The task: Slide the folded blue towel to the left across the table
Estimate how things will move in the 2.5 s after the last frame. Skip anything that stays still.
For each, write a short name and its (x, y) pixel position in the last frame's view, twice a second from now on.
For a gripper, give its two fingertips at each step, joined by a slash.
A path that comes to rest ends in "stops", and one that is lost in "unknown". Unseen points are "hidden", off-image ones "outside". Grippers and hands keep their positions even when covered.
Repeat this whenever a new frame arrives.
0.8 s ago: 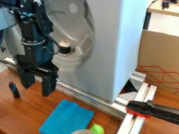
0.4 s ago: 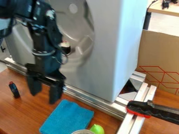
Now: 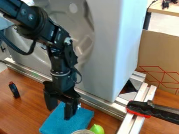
folded blue towel: (68, 121) (68, 121) (66, 119) (53, 114) (38, 113) (38, 113)
black robot gripper: (52, 109)/(69, 119) (57, 120)/(74, 129) (57, 121)/(73, 130) (43, 112)/(59, 120) (24, 111)/(40, 119) (30, 100)/(45, 109)

